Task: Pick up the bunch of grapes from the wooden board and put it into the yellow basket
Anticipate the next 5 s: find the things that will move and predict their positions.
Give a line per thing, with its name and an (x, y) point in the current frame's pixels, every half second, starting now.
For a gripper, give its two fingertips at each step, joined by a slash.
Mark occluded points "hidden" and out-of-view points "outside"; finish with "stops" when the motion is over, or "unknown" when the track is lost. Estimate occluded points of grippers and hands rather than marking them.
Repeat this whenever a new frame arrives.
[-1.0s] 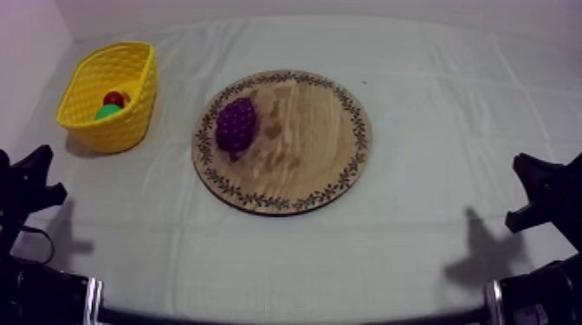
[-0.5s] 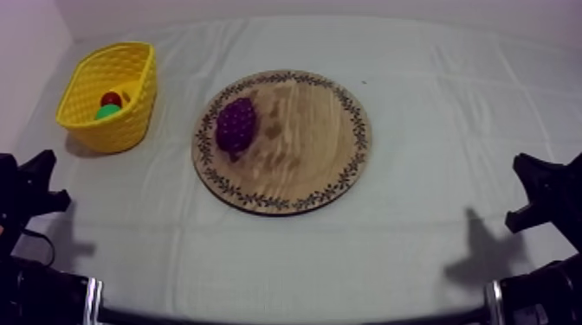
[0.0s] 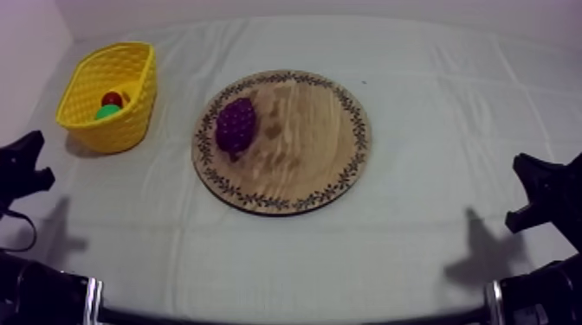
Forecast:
robot's left gripper: (44, 140)/(44, 140) (33, 85)/(33, 85) (70, 31)/(70, 31) (139, 10)/(139, 10) (201, 60)/(201, 60) (200, 88)/(229, 92) (190, 108)/(246, 114) (202, 122)/(257, 128) (213, 126)/(264, 130) (217, 129)/(267, 133) (224, 129)/(262, 133)

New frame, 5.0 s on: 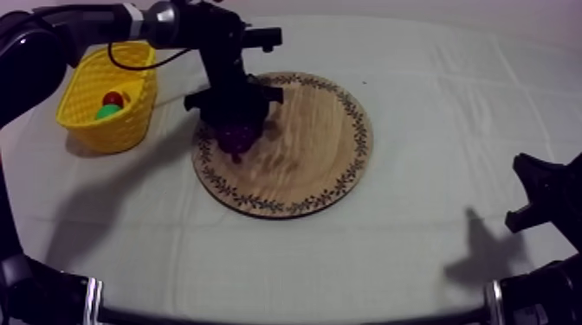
purple bunch of grapes: (237, 129) (225, 123) (154, 84) (91, 32) (96, 59) (99, 81) (104, 80) (116, 84) (117, 94) stops
small red toy fruit: (113, 101) (113, 101) (113, 101) (113, 101) (113, 101) (113, 101) (110, 103) (104, 107) (98, 110) stops
robot's left gripper: (224, 129)/(262, 133) (215, 114)/(251, 118) (146, 94)/(184, 96) (81, 19)/(115, 15) (87, 55)/(119, 52) (95, 82)/(126, 79) (87, 76)/(125, 72) (79, 58)/(108, 53) (58, 38)/(58, 38) (35, 96)/(35, 96) (48, 146)/(48, 146)

